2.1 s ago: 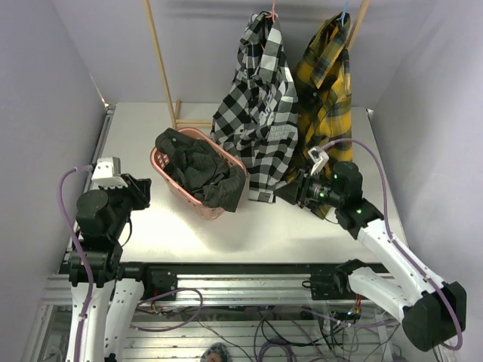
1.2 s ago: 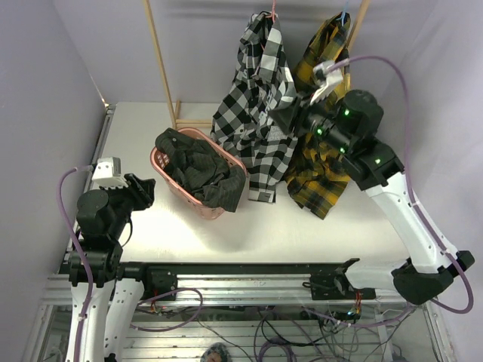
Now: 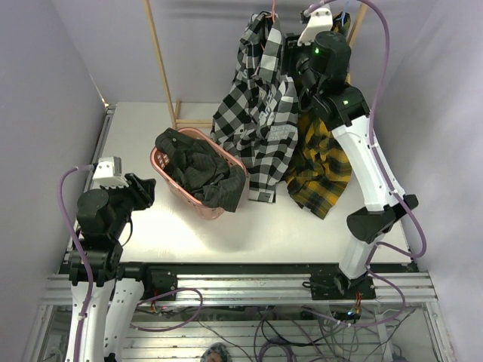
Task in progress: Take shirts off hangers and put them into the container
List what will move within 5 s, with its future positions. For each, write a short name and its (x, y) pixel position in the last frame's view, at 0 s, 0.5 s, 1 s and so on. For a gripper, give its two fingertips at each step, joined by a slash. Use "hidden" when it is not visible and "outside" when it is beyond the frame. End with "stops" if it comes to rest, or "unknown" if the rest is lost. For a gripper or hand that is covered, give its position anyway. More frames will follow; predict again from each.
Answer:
black and white checked shirt: (259, 109) (259, 109) (260, 109) (259, 102) (266, 104) (275, 135) (286, 168) (286, 188) (286, 192) (287, 192) (287, 184)
pink hanger: (269, 41) (270, 41) (271, 41) (268, 29) (274, 36) (277, 81) (284, 126) (275, 149) (272, 157) (271, 157) (268, 146)
robot's left gripper: (144, 180)/(154, 179) (145, 180)/(155, 179) (145, 180)/(155, 179) (144, 180)/(155, 179) (143, 180)/(160, 179) (155, 157)/(175, 160) (182, 128)/(200, 135) (203, 113)/(222, 130) (224, 129)/(240, 149) (242, 151)/(242, 151) (231, 147)/(231, 147)
robot's right gripper: (283, 53)/(299, 51) (284, 61)/(291, 60) (285, 60)/(286, 60) (285, 49)/(286, 49) (293, 50)/(295, 50) (296, 109)/(297, 108) (314, 151)/(315, 151) (305, 171)/(306, 170) (302, 177)/(303, 177) (306, 178)/(307, 177) (307, 165)/(312, 161)

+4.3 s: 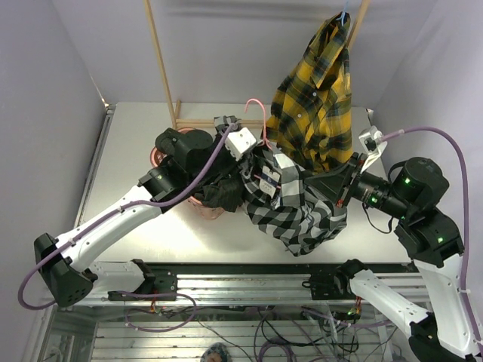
black and white checked shirt: (287, 195) (287, 187) (287, 178) (289, 171) (292, 167) (294, 169) (294, 172) (287, 176) (288, 180) (285, 174) (281, 170)
pink hanger: (272, 161) (269, 150) (266, 139) (267, 126) (268, 115) (281, 117) (287, 124) (280, 142) (271, 145) (266, 131) (262, 120)
robot's left gripper: (240, 145)/(247, 155) (236, 149)/(236, 149) (222, 139)/(222, 139) (230, 119)/(230, 119) (223, 120)/(223, 120) (234, 121)/(234, 121) (240, 125)/(240, 125) (230, 144)/(230, 144) (222, 148)/(222, 148) (205, 129)/(205, 129) (218, 130)/(218, 130)
robot's right gripper: (306, 178)/(306, 178) (308, 172)/(308, 172) (321, 139)/(332, 132) (317, 146)/(329, 139) (358, 133)/(374, 133) (303, 156)/(314, 150) (298, 151)/(300, 151) (354, 138)/(355, 138) (352, 130)/(353, 130) (327, 136)/(328, 135) (326, 159)/(340, 155)

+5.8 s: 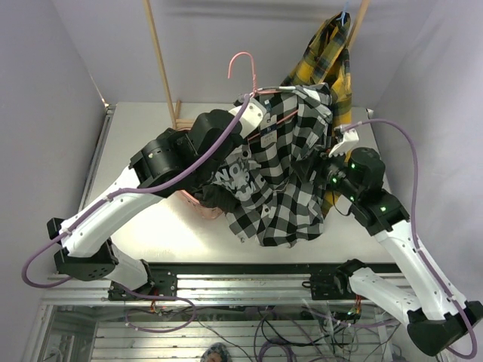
black and white checked shirt: (275, 167) (278, 169) (281, 171) (282, 174) (273, 184) (265, 194) (265, 196) (264, 196) (264, 198) (265, 195) (265, 192)
pink hanger: (261, 111) (254, 122) (246, 132) (241, 141) (246, 143) (251, 144) (255, 147) (253, 144) (252, 144) (253, 137) (255, 128)
robot's left gripper: (220, 131)/(220, 131) (214, 139)/(214, 139) (201, 152)/(201, 152) (199, 162)/(199, 162) (207, 170)/(207, 170) (210, 164)/(210, 164) (214, 167)/(214, 167) (214, 163)/(214, 163) (214, 162)/(214, 162) (216, 157)/(216, 157) (224, 148)/(224, 148)
robot's right gripper: (293, 162)/(306, 160) (303, 156)/(304, 156) (352, 139)/(352, 139) (358, 131)/(359, 131) (350, 113)/(351, 113) (317, 151)/(329, 150) (315, 159)/(328, 152) (311, 177)/(326, 165) (304, 177)/(319, 166) (290, 178)/(305, 169) (280, 170)/(294, 162)

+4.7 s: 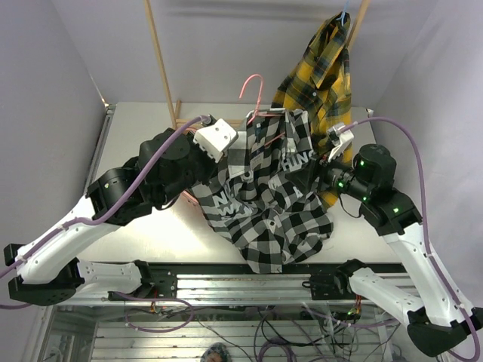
black and white checked shirt: (265, 192) (264, 191) (260, 194) (248, 199) (242, 210) (238, 219) (238, 220) (247, 222) (248, 217) (256, 202) (256, 203)
pink hanger: (254, 130) (257, 126) (253, 135) (241, 156) (249, 170) (253, 183) (252, 190) (290, 184) (308, 172) (328, 153) (339, 158)
robot's left gripper: (222, 150)/(222, 150) (225, 146)/(225, 146) (218, 151)/(218, 151) (191, 181)/(191, 181) (190, 193)/(190, 193) (206, 196)/(206, 196) (208, 201)/(208, 201) (241, 180)/(241, 180) (246, 156)/(259, 171) (228, 155)/(243, 170) (218, 155)/(233, 169)
robot's right gripper: (286, 174)/(301, 165) (274, 168)/(288, 160) (285, 155)/(286, 155) (323, 134)/(324, 134) (308, 139)/(315, 137) (311, 170)/(323, 159) (296, 189)/(300, 183) (322, 190)/(323, 189) (343, 186)/(344, 185) (356, 179)/(358, 178) (368, 186)/(369, 185)

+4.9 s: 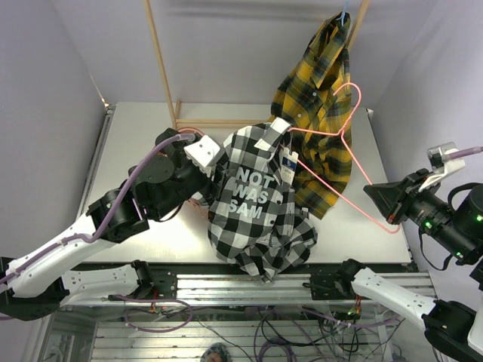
black and white checked shirt: (256, 201) (255, 214) (255, 215) (254, 215) (254, 215) (254, 215) (254, 215) (254, 215) (253, 215) stops
pink hanger: (340, 156) (337, 178) (351, 158) (307, 96) (253, 51) (247, 45) (244, 40) (242, 36) stops
robot's left gripper: (219, 155)/(235, 169) (219, 155)/(234, 169) (216, 161)/(230, 174) (193, 170)/(207, 181) (186, 171)/(201, 180) (190, 172)/(204, 180) (184, 172)/(198, 180) (183, 172)/(197, 180) (184, 173)/(197, 180) (187, 173)/(198, 180) (191, 175)/(202, 181)
robot's right gripper: (366, 185)/(367, 184) (363, 203)/(364, 202) (375, 186)/(376, 186) (322, 121)/(324, 121) (265, 70)/(267, 70) (256, 47)/(257, 47) (256, 48)/(262, 46) (270, 121)/(291, 113) (265, 186)/(285, 183) (268, 224)/(292, 221) (261, 222)/(273, 219)

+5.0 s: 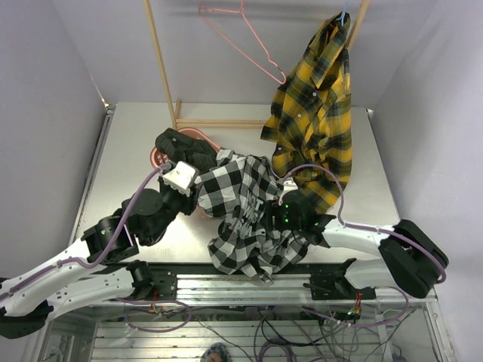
black and white checked shirt: (250, 215) (252, 204) (244, 175) (217, 129) (208, 140) (199, 151) (193, 158) (193, 158) (193, 159) (201, 162) (202, 159)
robot's left gripper: (191, 175)/(202, 181) (192, 175)/(203, 181) (193, 176)/(203, 182) (191, 175)/(201, 181) (194, 176)/(204, 182) (182, 175)/(190, 179) (174, 170)/(184, 173) (175, 170)/(185, 171) (173, 171)/(188, 173) (182, 149)/(192, 149) (204, 178)/(205, 178)
robot's right gripper: (261, 222)/(274, 219) (267, 207)/(268, 207) (254, 143)/(255, 143) (216, 64)/(217, 63) (190, 56)/(191, 55) (202, 144)/(203, 144) (200, 166)/(201, 166) (202, 177)/(206, 175) (208, 158)/(217, 151) (260, 166)/(271, 162) (278, 177)/(289, 174)

